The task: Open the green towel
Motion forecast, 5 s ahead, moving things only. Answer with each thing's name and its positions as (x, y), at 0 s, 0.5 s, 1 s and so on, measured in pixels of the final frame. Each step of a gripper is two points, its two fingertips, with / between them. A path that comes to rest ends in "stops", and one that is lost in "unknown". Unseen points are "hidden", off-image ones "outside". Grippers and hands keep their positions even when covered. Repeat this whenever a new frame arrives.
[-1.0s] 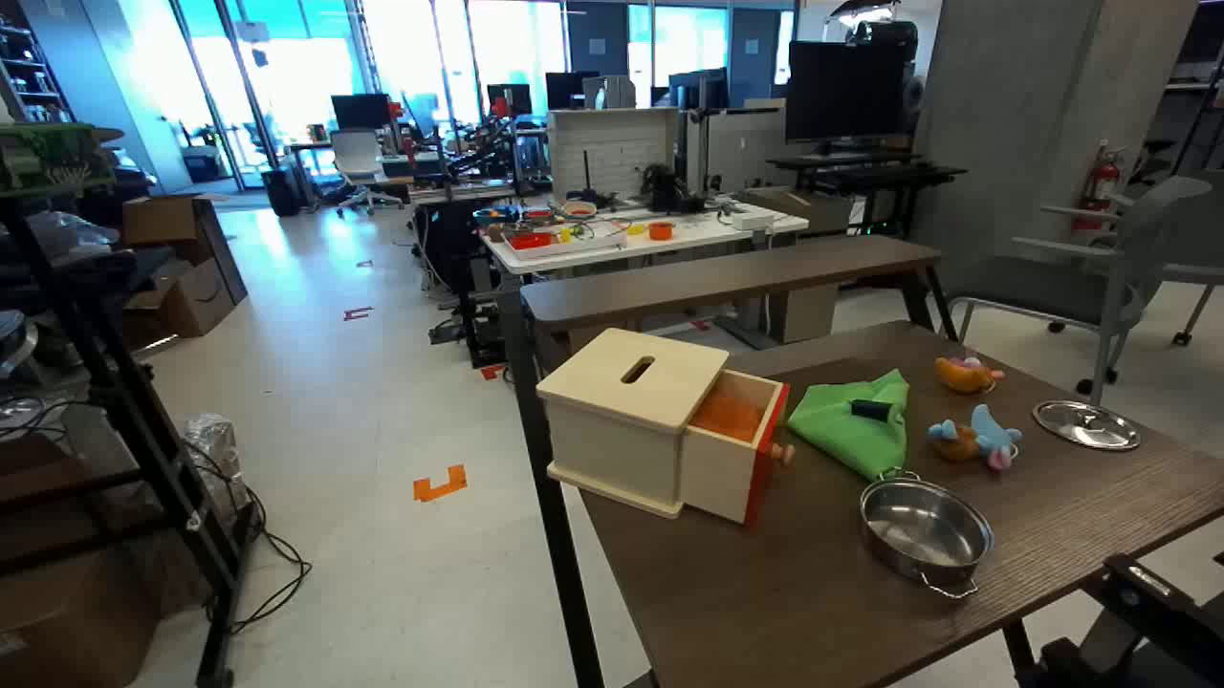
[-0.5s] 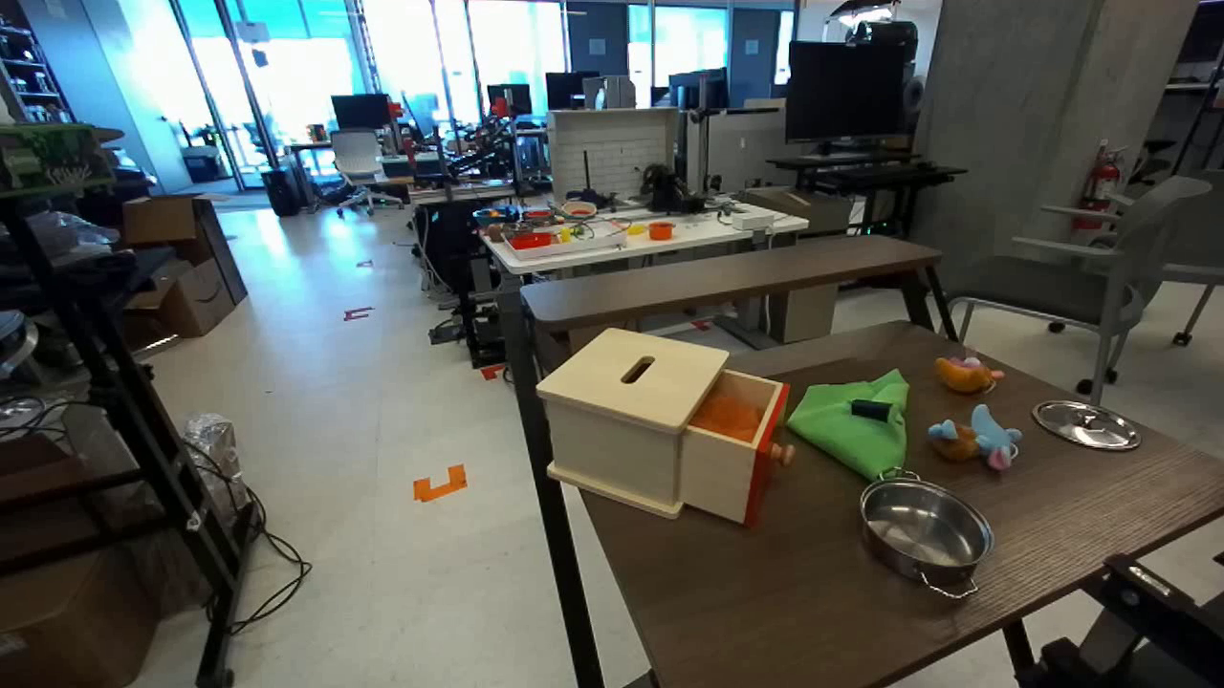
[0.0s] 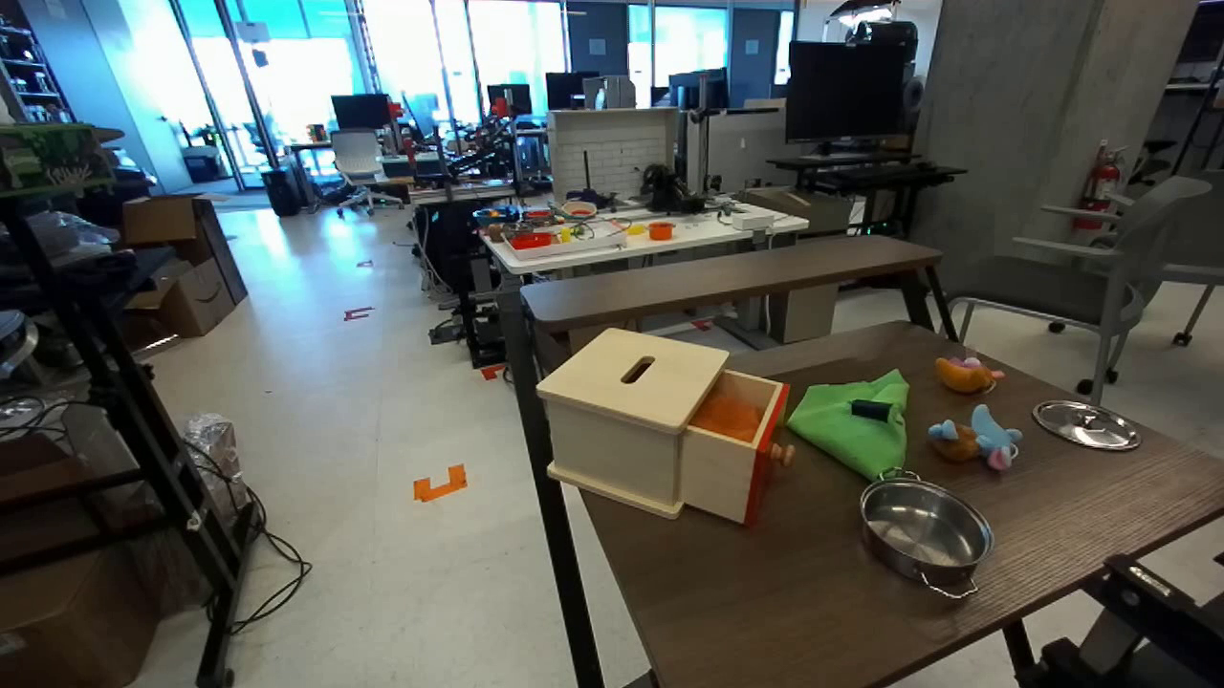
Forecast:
dark marker: (872, 409) (872, 409) (872, 409) (872, 409) (872, 409) (872, 409) (871, 409) (865, 408) (848, 422) (836, 438) (839, 458)
gripper: outside (1180, 85)/(1119, 96) (1046, 258)/(988, 279) (978, 334)/(921, 355) (948, 382)/(892, 405) (935, 405)/(886, 426) (912, 424)/(894, 432) (902, 420)/(902, 420) (881, 425)/(881, 425) (874, 449)/(874, 449) (880, 471)/(880, 471)

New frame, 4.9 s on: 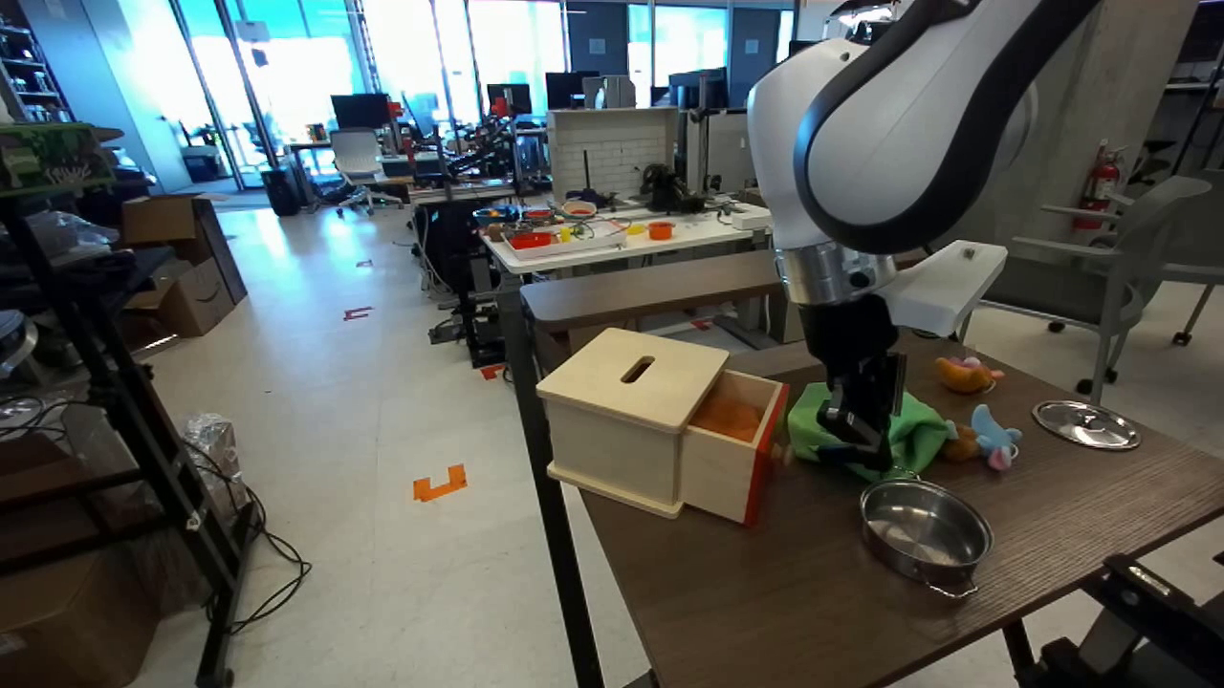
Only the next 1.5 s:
dark marker: (841, 455) (831, 466) (818, 462) (810, 468)
gripper: (881, 464)/(881, 465) (869, 477)/(869, 478) (855, 469)/(852, 474) (858, 450)/(836, 484)

